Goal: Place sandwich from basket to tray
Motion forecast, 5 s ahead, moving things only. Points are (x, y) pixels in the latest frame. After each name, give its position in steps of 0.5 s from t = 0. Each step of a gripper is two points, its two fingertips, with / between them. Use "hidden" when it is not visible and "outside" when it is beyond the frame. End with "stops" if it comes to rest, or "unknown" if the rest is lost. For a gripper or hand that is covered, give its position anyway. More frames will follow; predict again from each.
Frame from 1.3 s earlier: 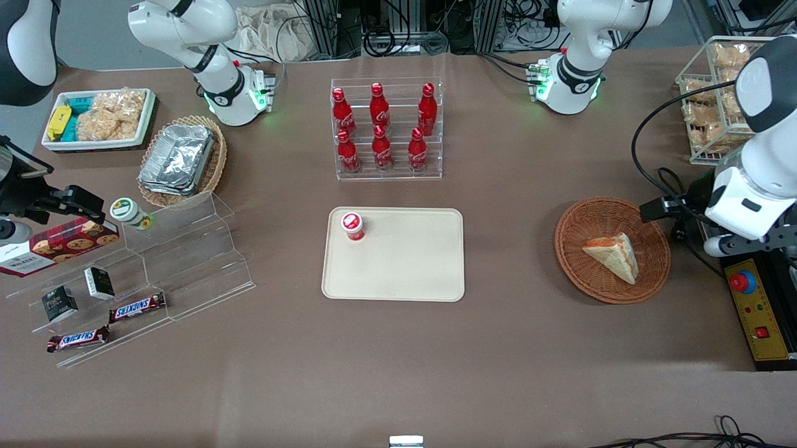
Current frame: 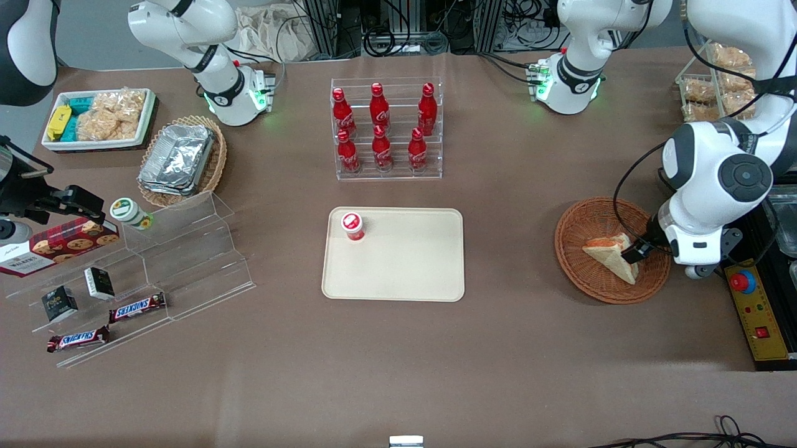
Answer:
triangular sandwich: (614, 256) (614, 256) (614, 256) (614, 256) (628, 248) (649, 240) (512, 245) hidden hidden hidden hidden
gripper: (632, 260)/(656, 234) (631, 261)/(648, 235) (625, 263)/(640, 235) (615, 260)/(627, 240) (626, 250)/(633, 240) (647, 240)/(655, 234) (513, 242)/(521, 240) (446, 251)/(453, 250) (438, 247)/(445, 247) (438, 246)/(447, 245) (434, 251)/(466, 247)

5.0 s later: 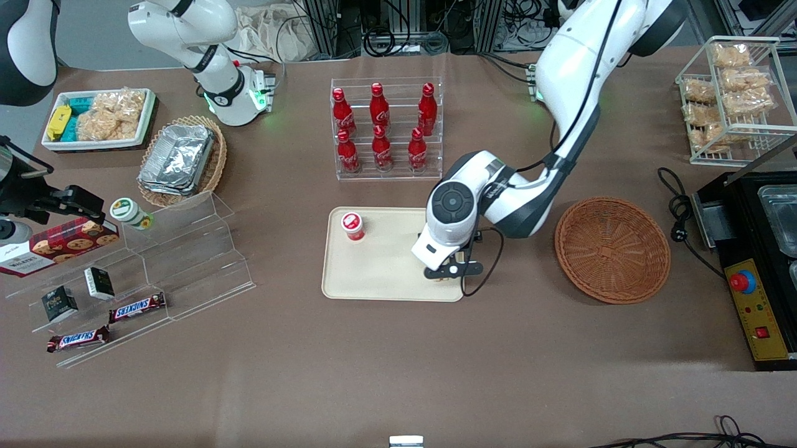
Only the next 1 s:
gripper: (434, 251)/(466, 247) (483, 244)/(521, 237) (552, 222)/(596, 218)

